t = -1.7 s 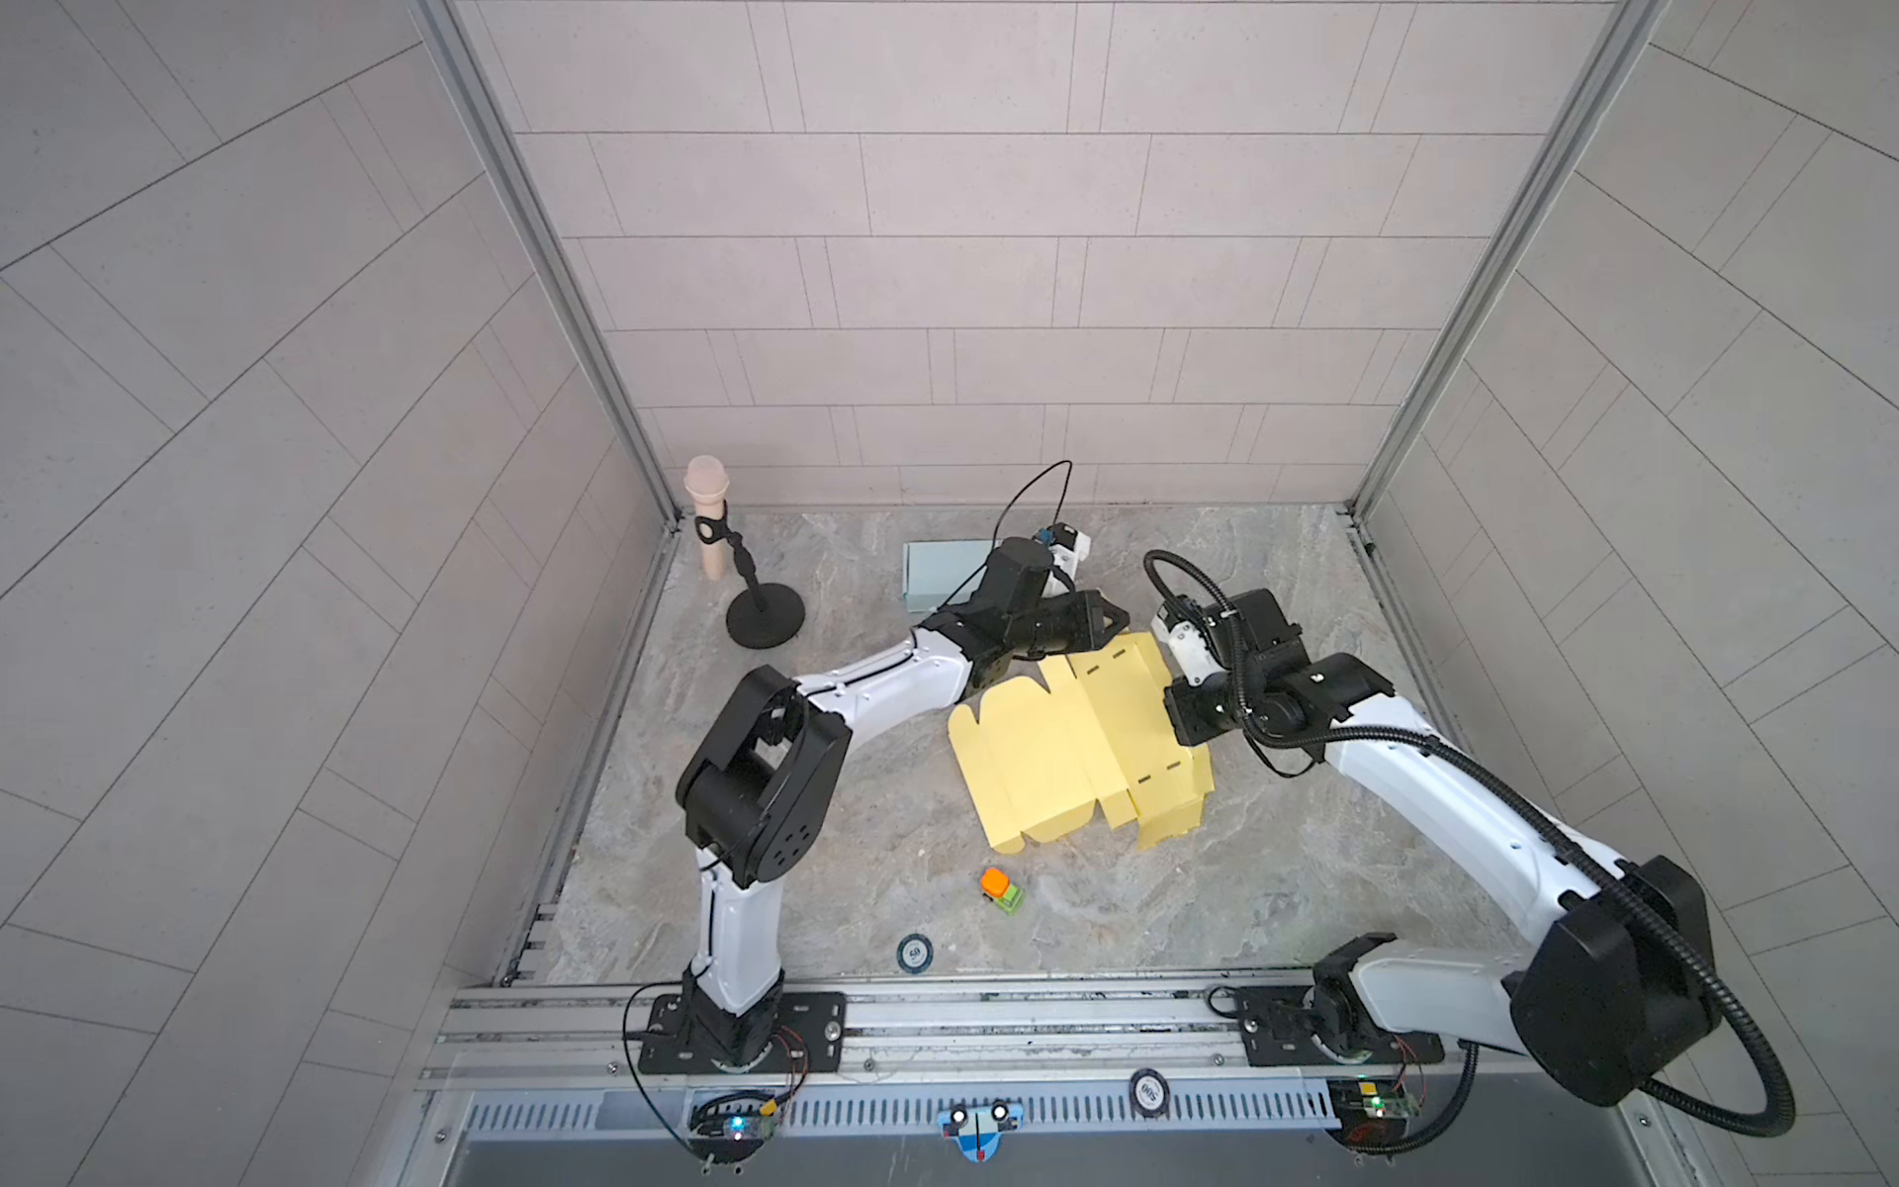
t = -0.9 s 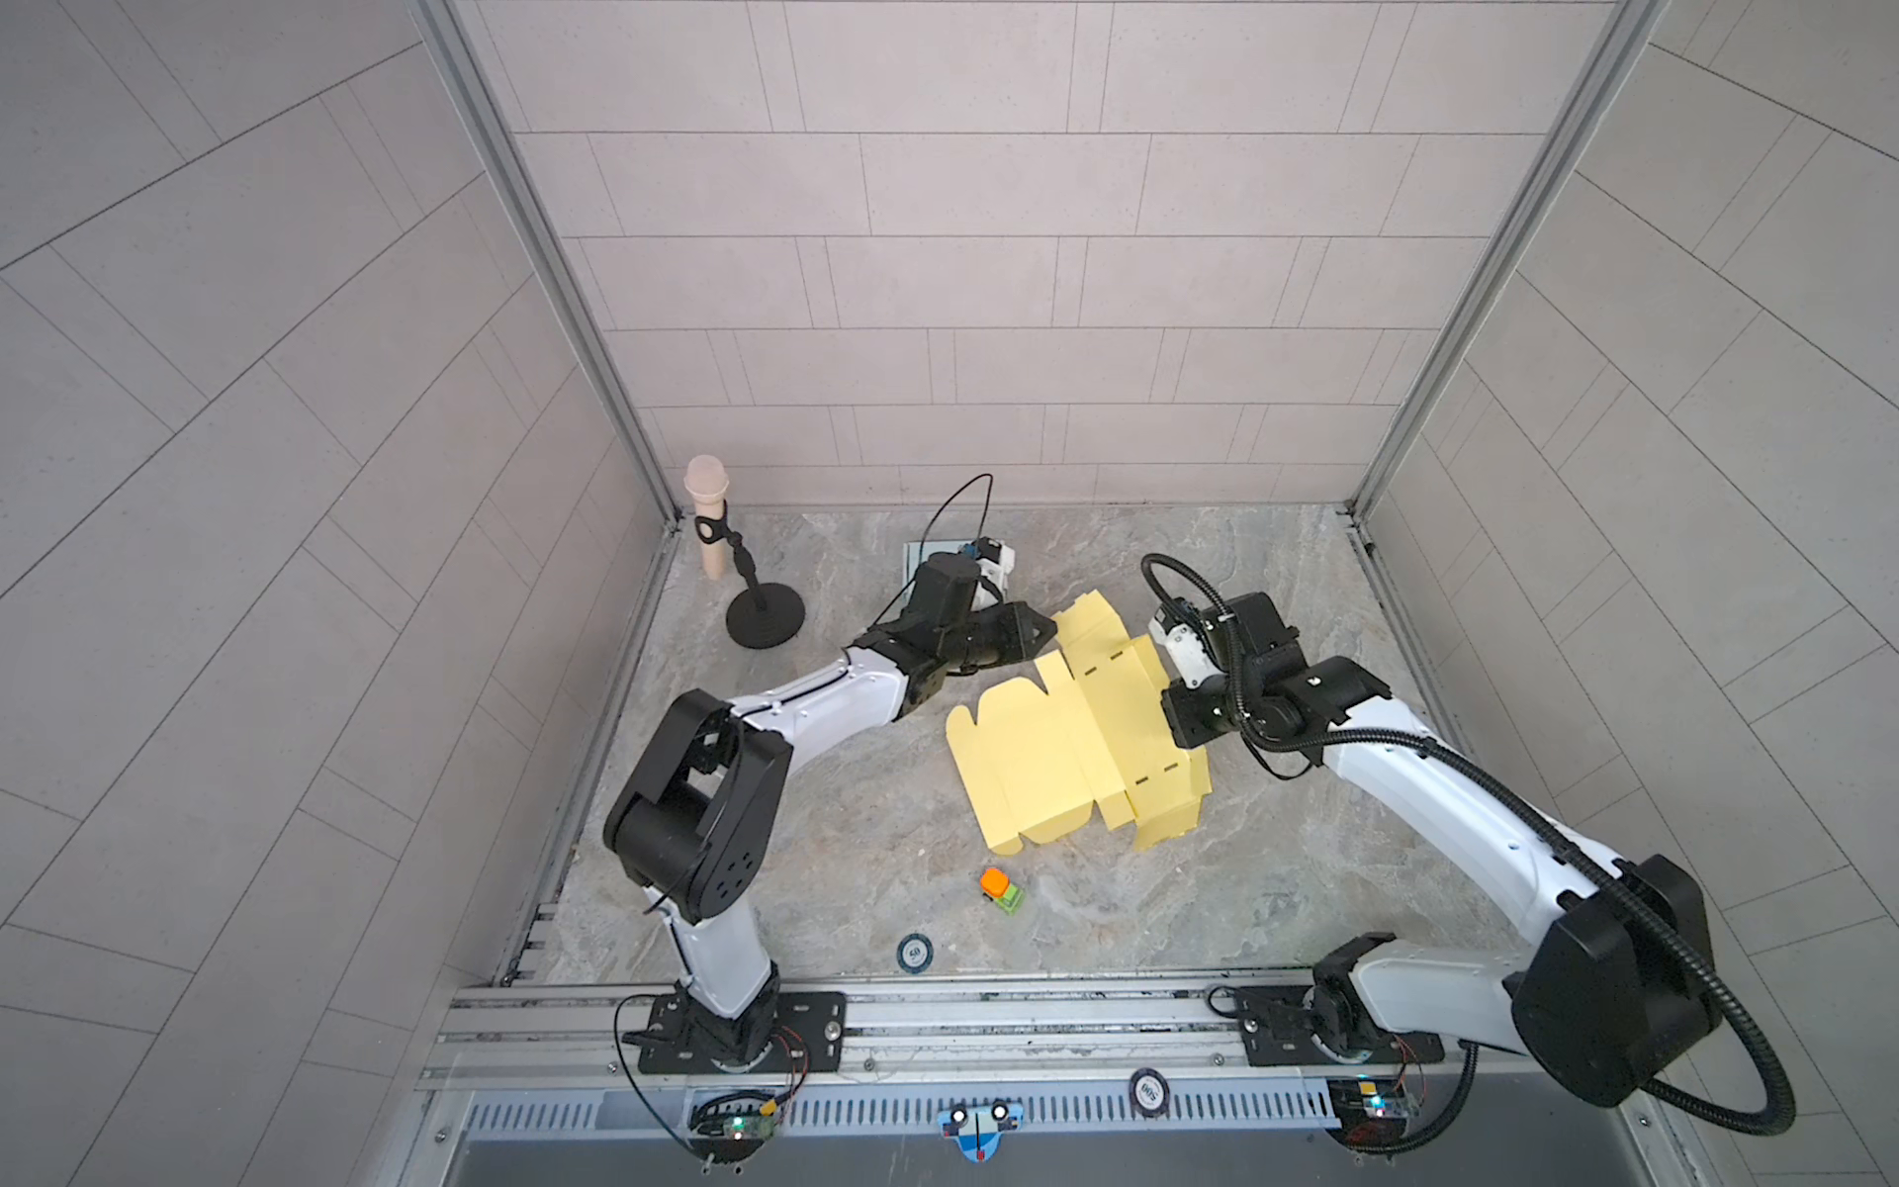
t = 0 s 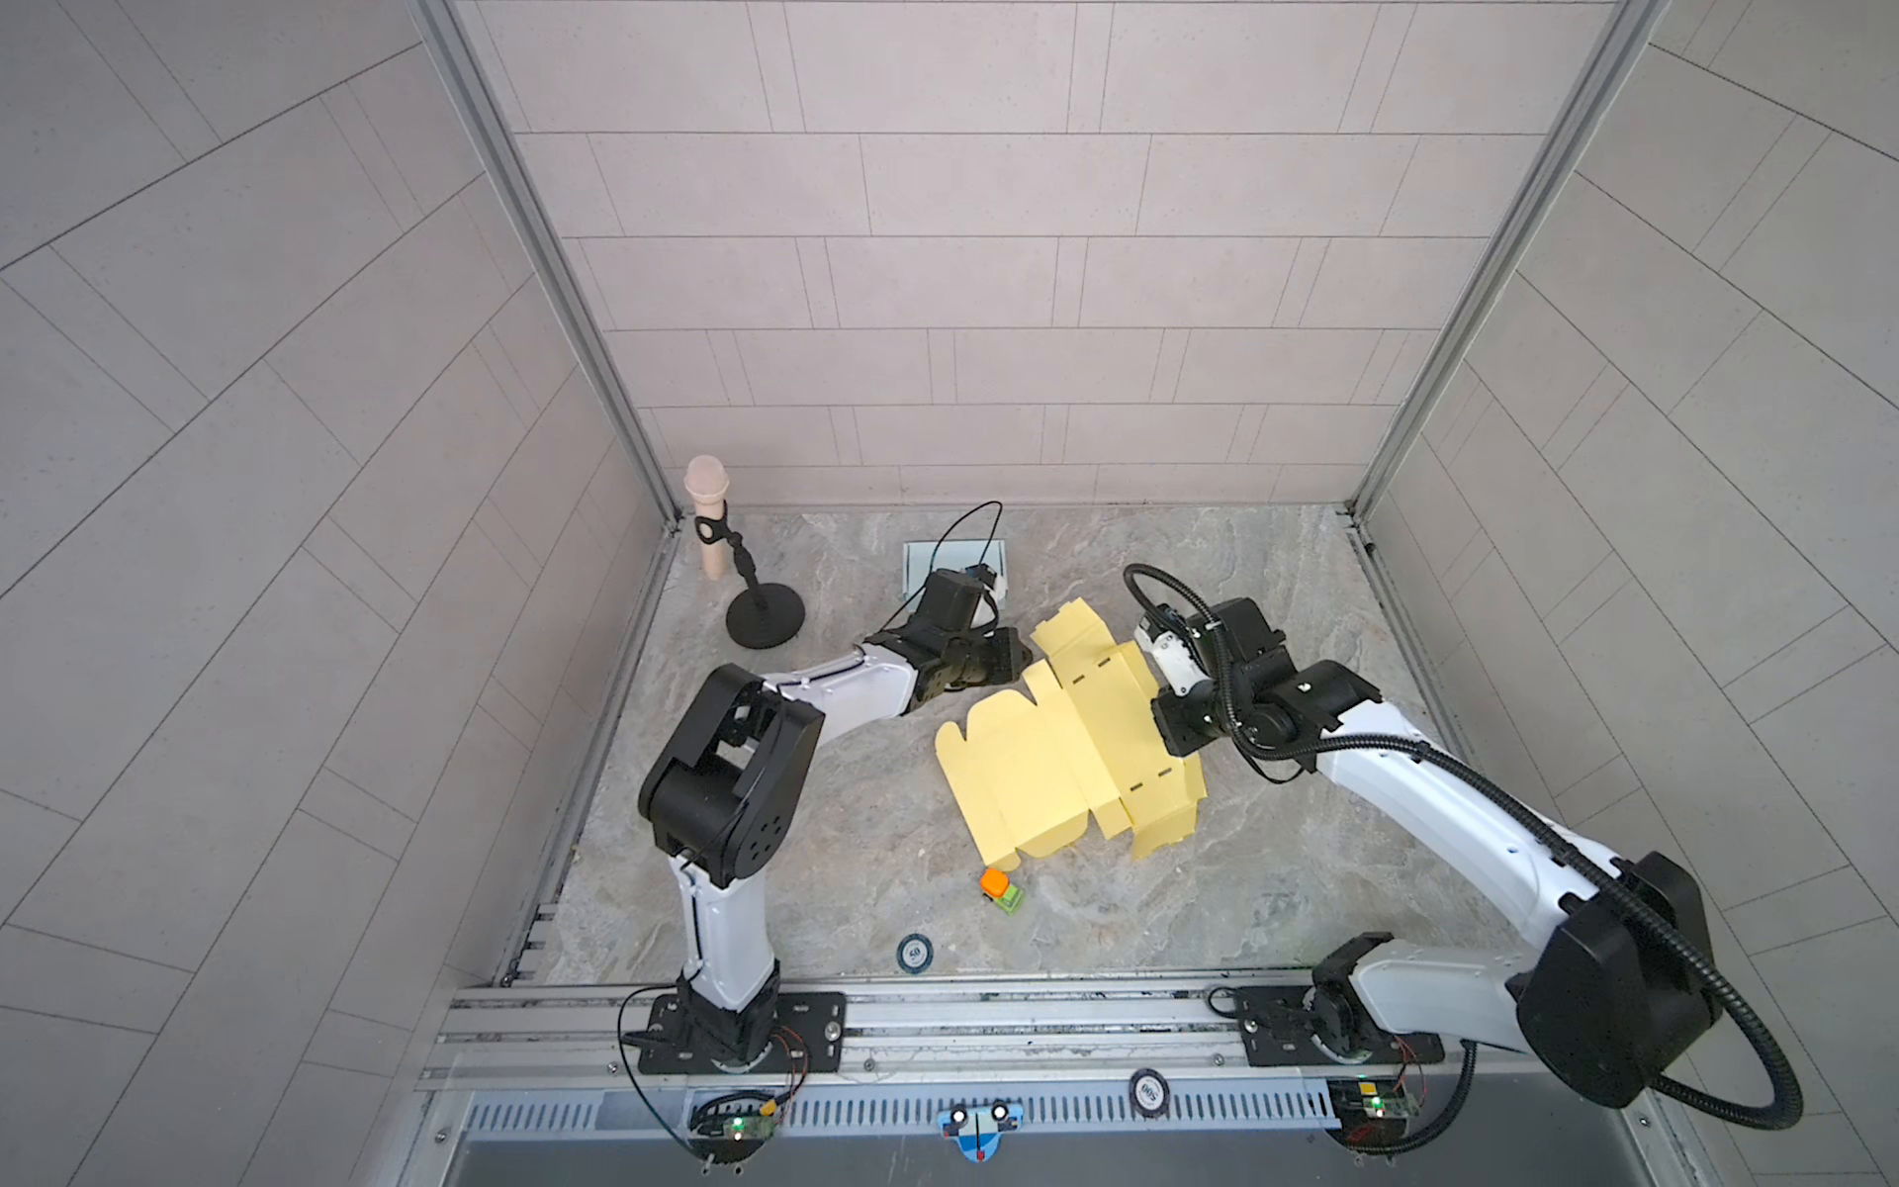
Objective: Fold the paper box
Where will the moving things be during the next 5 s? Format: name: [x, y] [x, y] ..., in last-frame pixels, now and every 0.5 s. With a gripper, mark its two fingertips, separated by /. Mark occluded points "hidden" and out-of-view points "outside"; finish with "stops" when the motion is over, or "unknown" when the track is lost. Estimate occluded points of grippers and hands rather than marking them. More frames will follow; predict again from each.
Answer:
yellow paper box: [1071, 742] [1079, 739] [1088, 742] [1081, 755] [1076, 766] [1073, 774] [1071, 780] stops
left gripper: [1036, 653]/[1032, 665] [1061, 678]/[1055, 690] [1082, 688]/[1076, 700] [1024, 654]/[1019, 666] [1000, 635]/[994, 647] [1021, 635]/[1015, 647] [1028, 654]/[1022, 666] [1026, 686]/[1020, 698] [1024, 718]/[1018, 730] [1024, 727]/[1018, 739] [1027, 734]/[1021, 745]
right gripper: [1160, 712]/[1166, 727] [1160, 712]/[1166, 727] [1157, 718]/[1166, 733] [1135, 728]/[1143, 741] [1118, 734]/[1128, 746] [1110, 738]/[1121, 747] stops

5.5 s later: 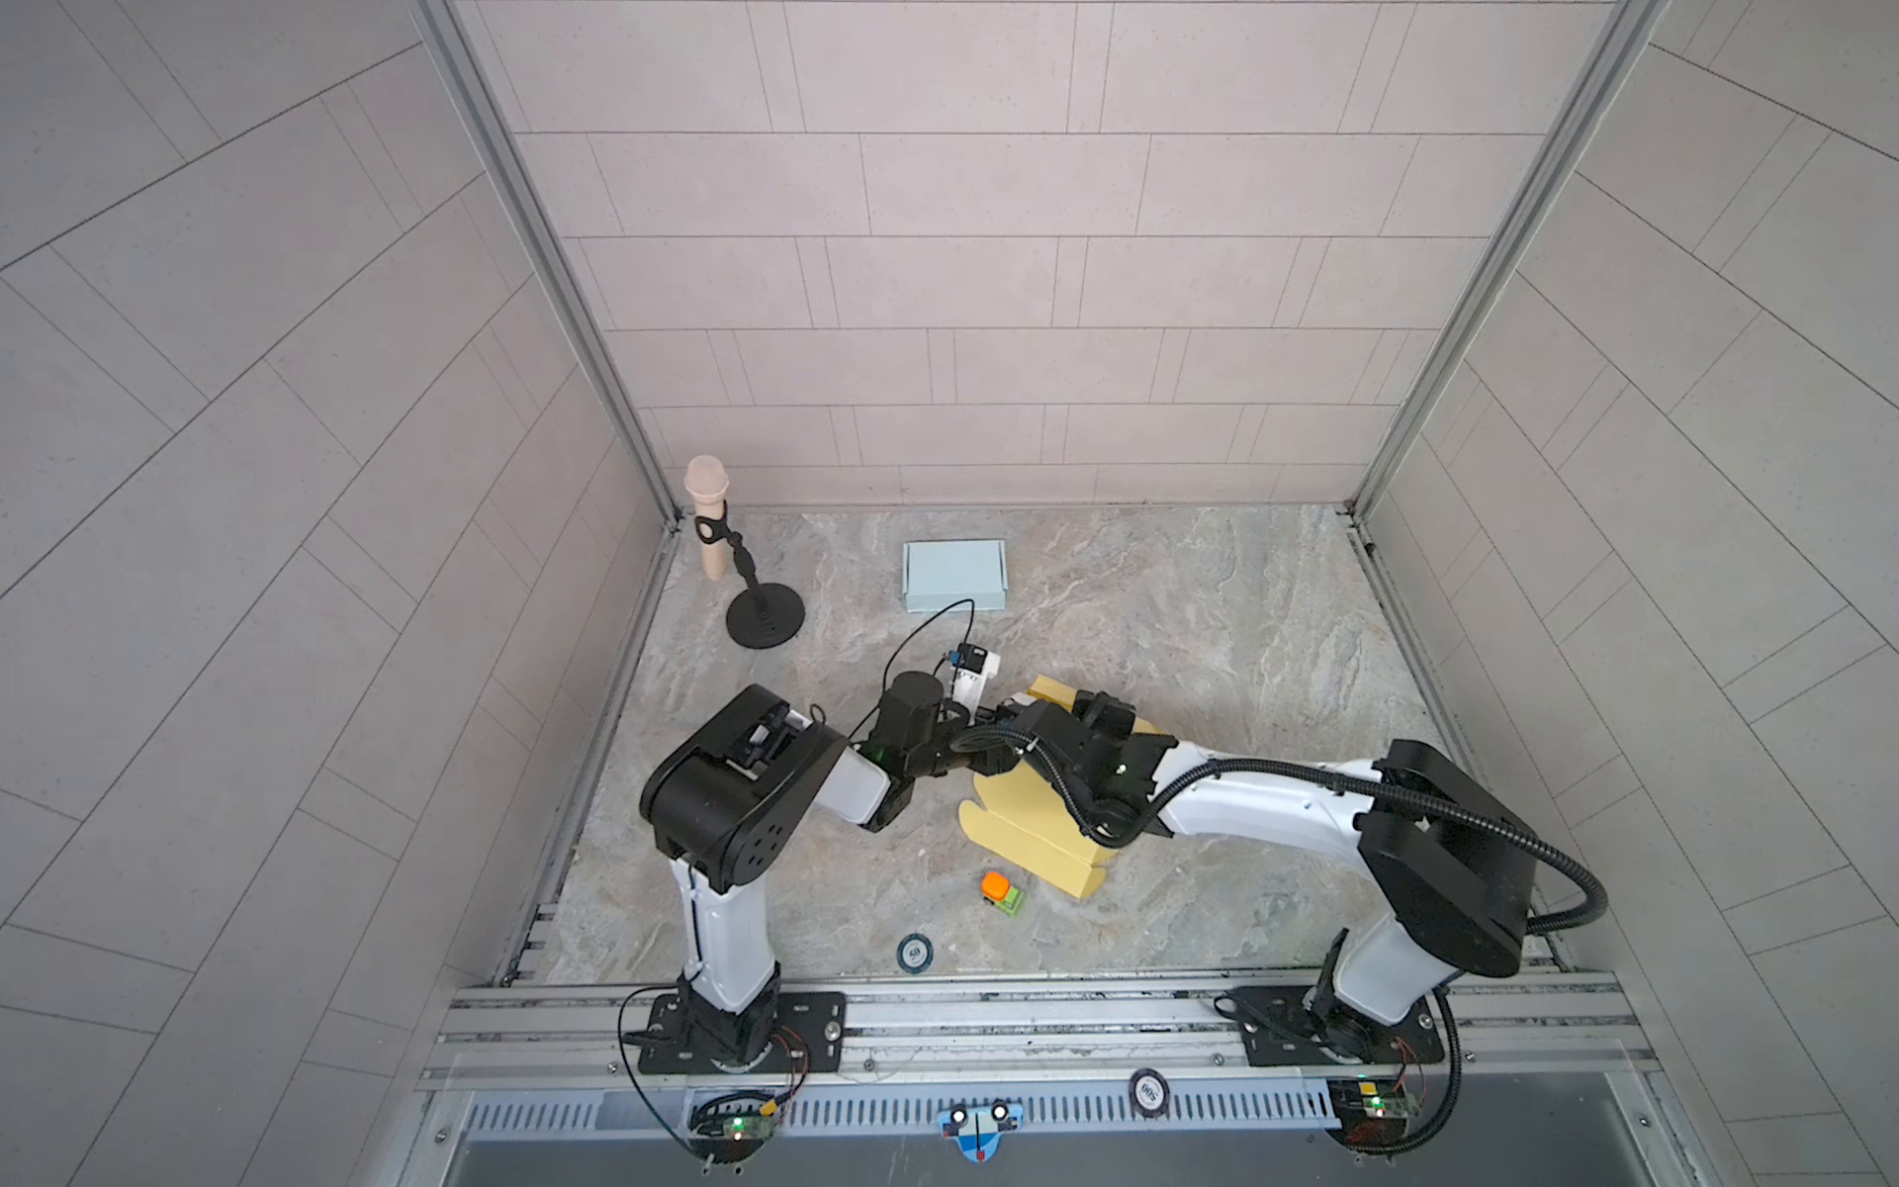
right gripper: [1101, 733]/[1113, 742] [1103, 726]/[1115, 735] [1098, 711]/[1112, 718] [1090, 703]/[1104, 709] [1084, 707]/[1098, 713] [1080, 714]/[1094, 720] [1075, 711]/[1090, 722] [1069, 694]/[1085, 718] [1063, 677]/[1080, 714] [1039, 668]/[1056, 706] [1024, 685]/[1036, 706]

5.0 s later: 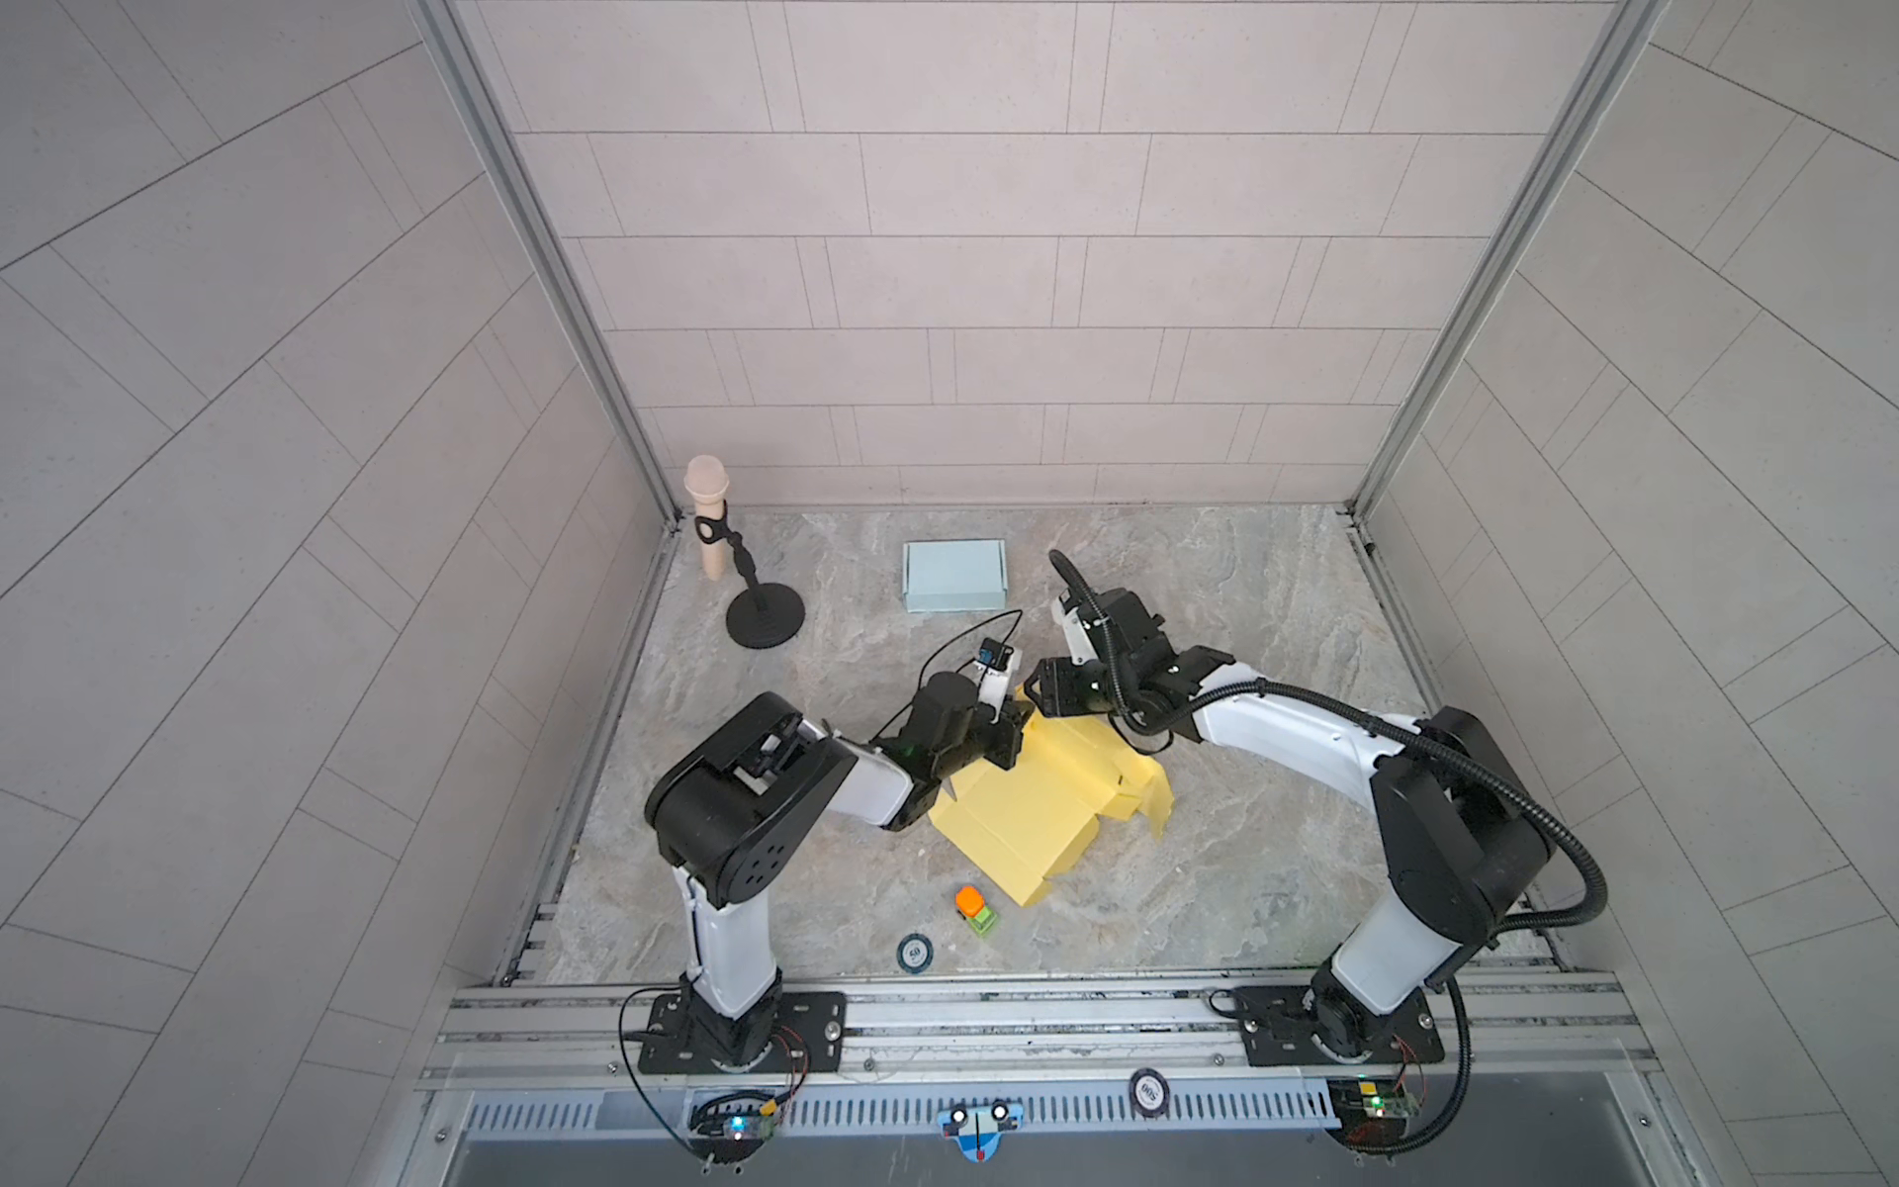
yellow paper box: [1041, 795] [1036, 795] [1034, 795] [1031, 794] [1027, 794] [1024, 795] [1026, 795] [1027, 795] [1037, 775] [1048, 754] [1049, 756]
left gripper: [1032, 709]/[1024, 733] [1027, 715]/[1018, 739] [1025, 719]/[1018, 741] [1023, 722]/[1018, 743] [1018, 726]/[1017, 746] [1013, 726]/[1011, 744] [1012, 719]/[1009, 740] [1012, 718]/[1009, 739] [1010, 700]/[1006, 723] [1009, 680]/[1003, 707] [1007, 682]/[1003, 714]
right gripper: [1024, 685]/[1036, 706] [1015, 691]/[1030, 712] [1013, 693]/[1028, 714] [1012, 694]/[1027, 716] [1012, 699]/[1027, 723] [1014, 706]/[1027, 728] [1017, 702]/[1029, 725] [1018, 698]/[1030, 722] [1066, 683]/[1081, 717] [1118, 672]/[1135, 716] [1117, 708]/[1128, 743]

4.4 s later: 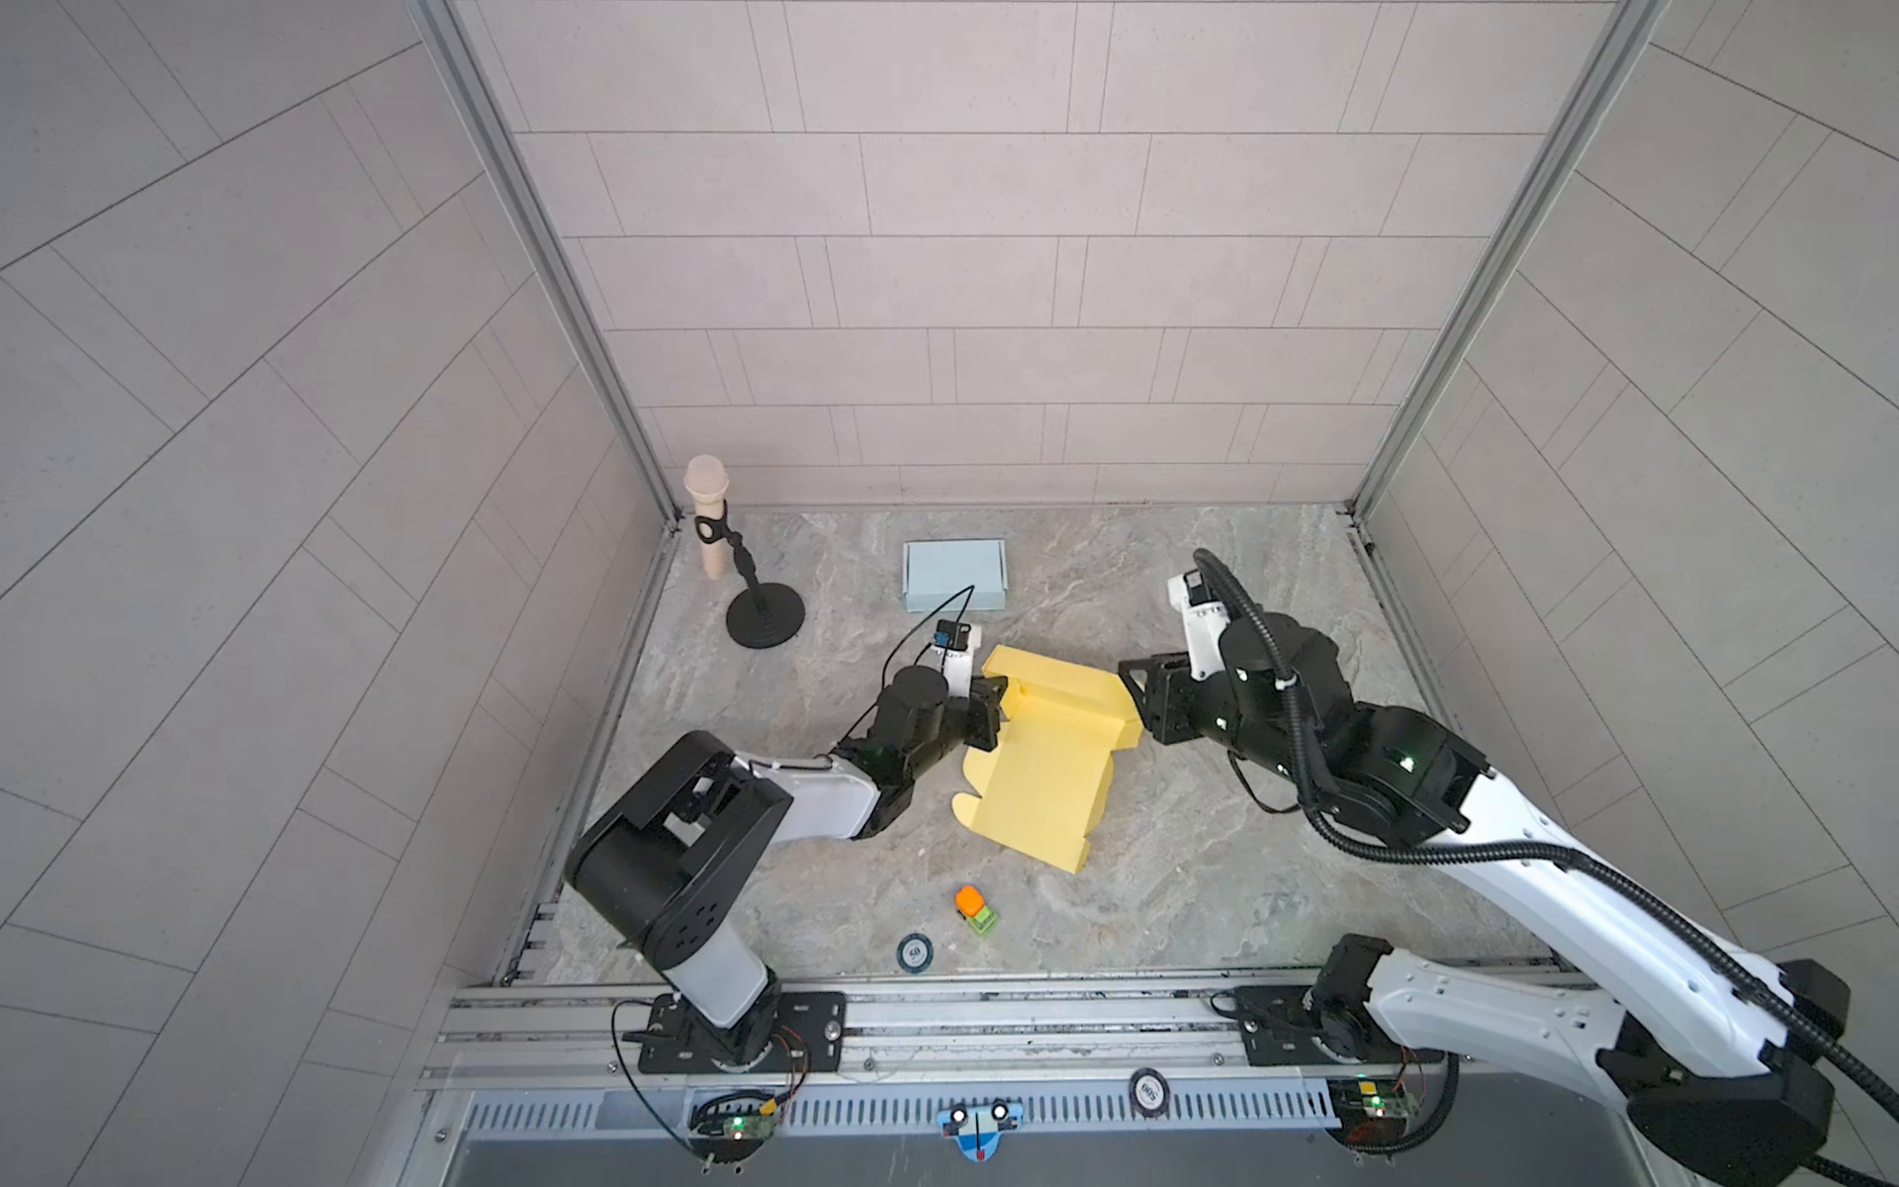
left gripper: [1009, 680]/[1003, 706] [1007, 681]/[1003, 713] [1007, 683]/[1005, 720] [1011, 684]/[1011, 725] [1006, 682]/[1005, 714] [987, 672]/[981, 684] [981, 664]/[978, 676] [983, 664]/[978, 676] [987, 665]/[981, 677] stops
right gripper: [1119, 668]/[1136, 712] [1117, 703]/[1129, 739] [1116, 721]/[1123, 751] [1111, 709]/[1120, 737] [1116, 715]/[1140, 731] [1136, 738]/[1179, 728] [1114, 725]/[1152, 707] [1095, 719]/[1131, 692] [1083, 720]/[1119, 688] [1090, 707]/[1128, 685] [1094, 702]/[1134, 685]

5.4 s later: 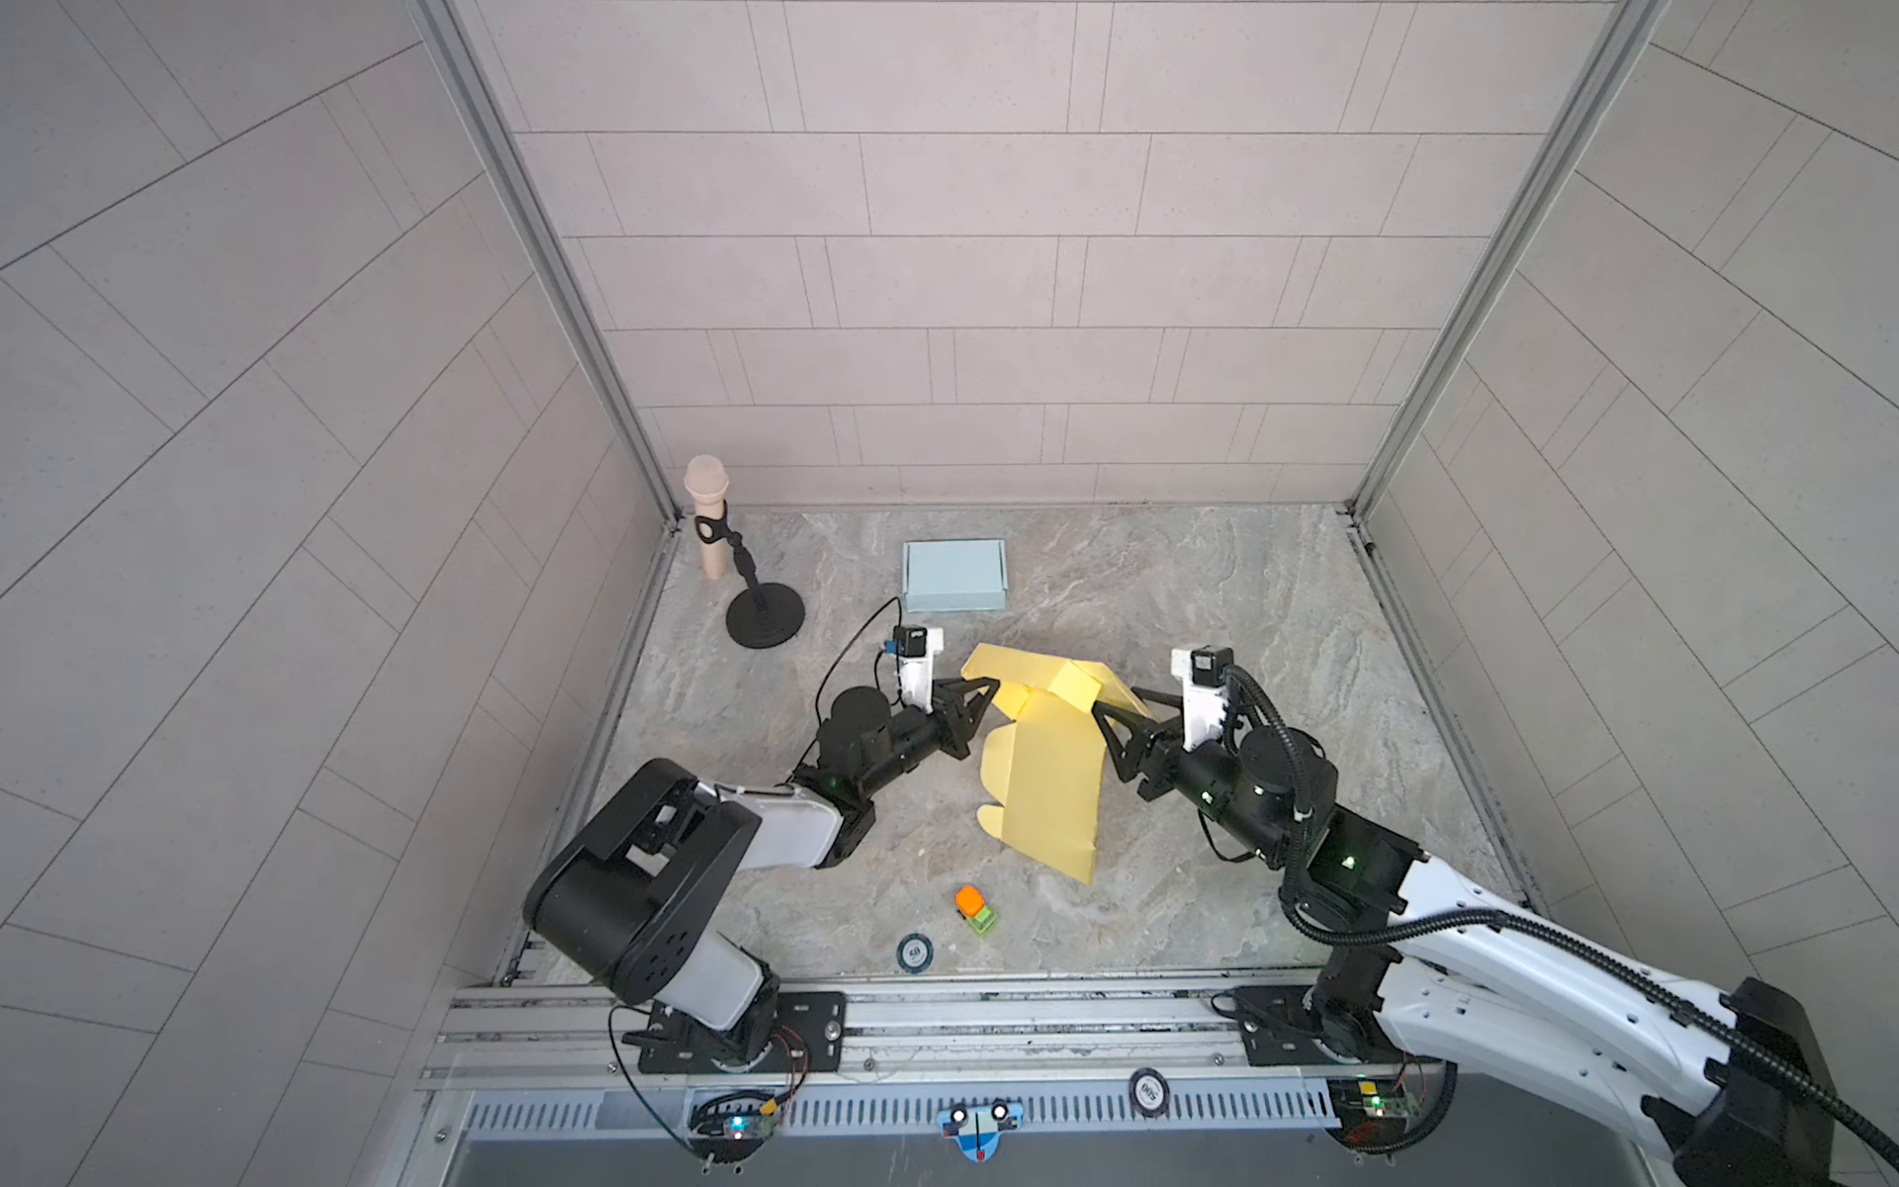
right gripper: [1092, 703]/[1134, 688] [1110, 754]/[1151, 727] [1115, 723]/[1153, 698] [1078, 712]/[1113, 688] [1052, 708]/[1082, 691] [1055, 693]/[1085, 677] [1049, 690]/[1079, 668] [1049, 691]/[1077, 670] [1056, 697]/[1085, 678] [1057, 711]/[1088, 691] [1044, 738]/[1080, 716]

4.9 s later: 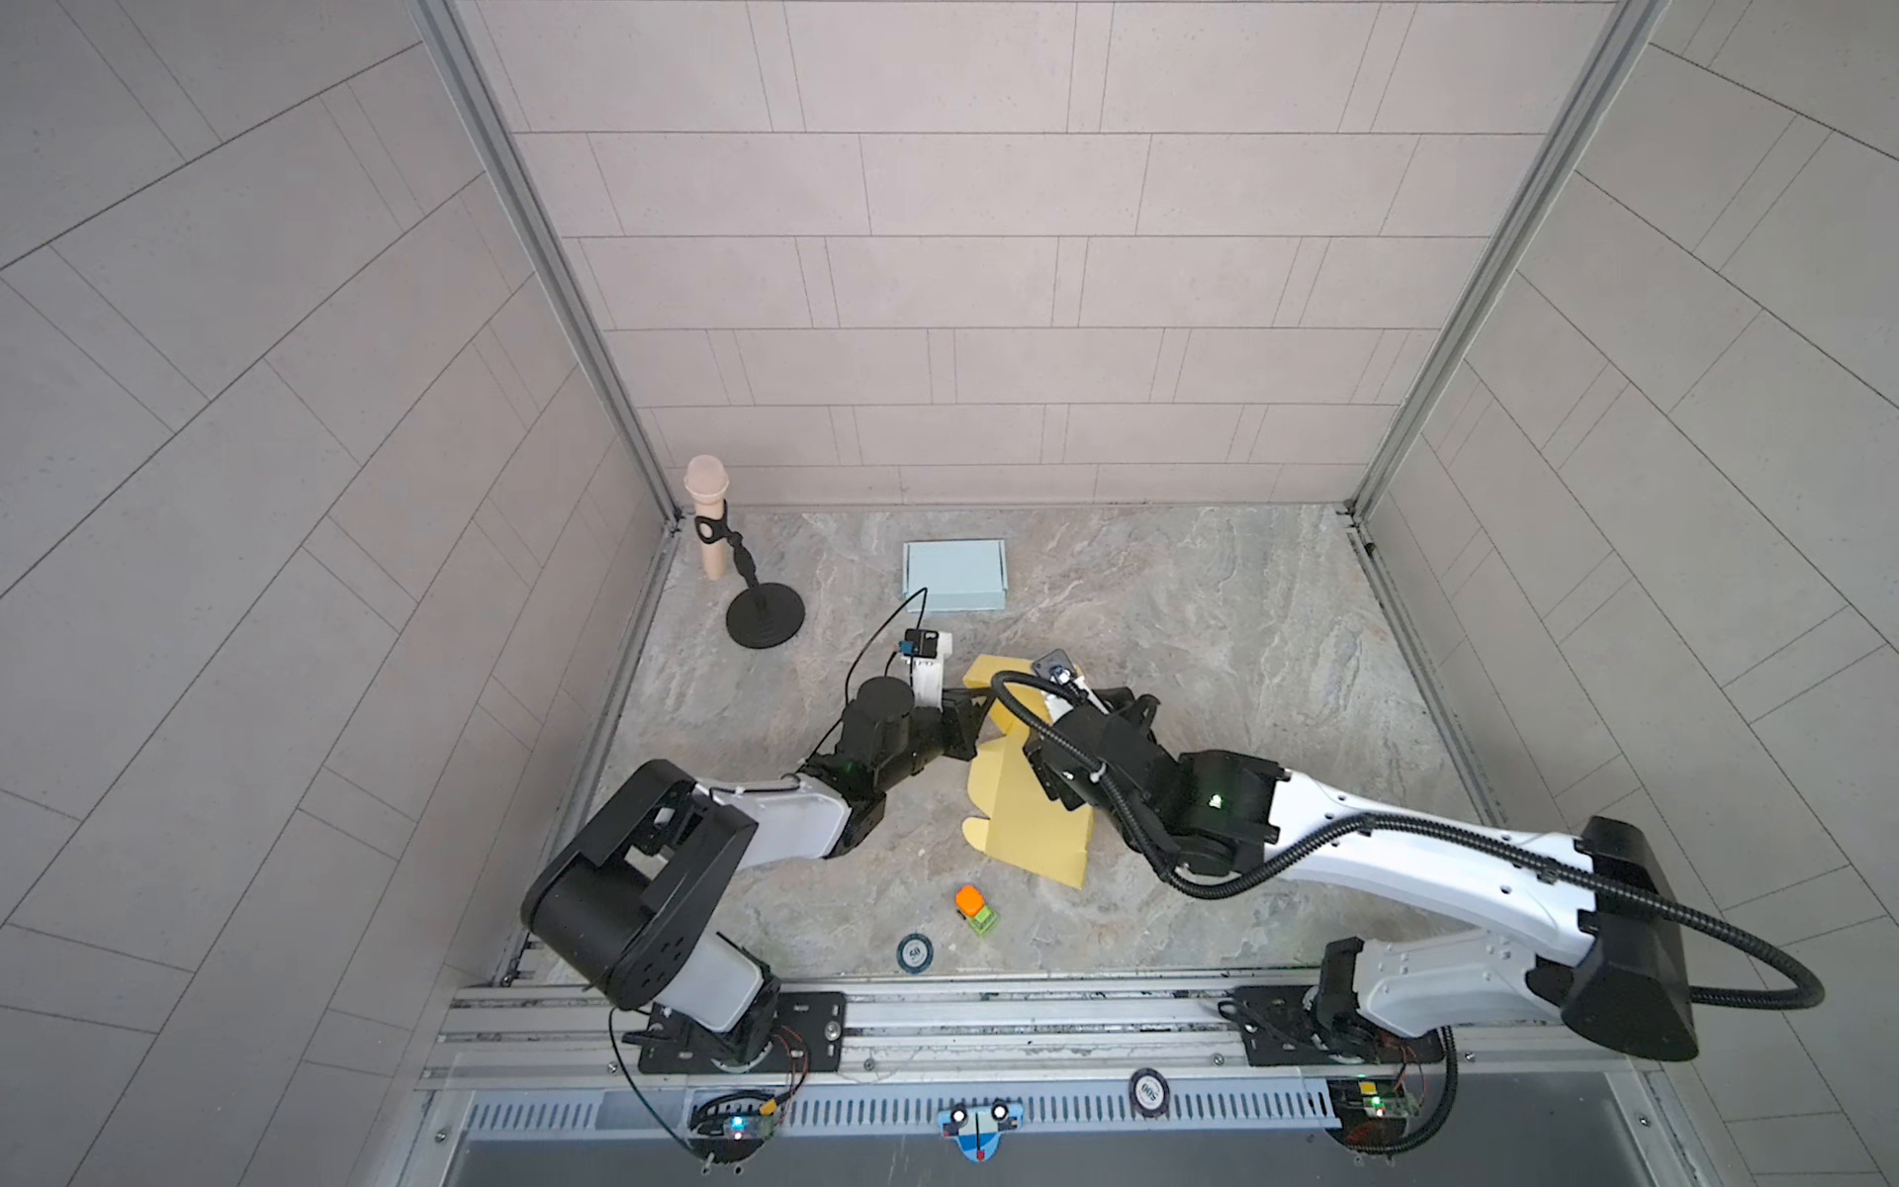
right gripper: [1036, 739]/[1074, 712] [1058, 732]/[1090, 717] [1062, 719]/[1092, 704] [1066, 706]/[1094, 691] [1059, 691]/[1080, 680] [1059, 688]/[1080, 675] [1059, 685]/[1080, 671] [1059, 683]/[1080, 671] [1062, 680]/[1083, 668] [1065, 682]/[1086, 670] [1077, 687]/[1100, 673]

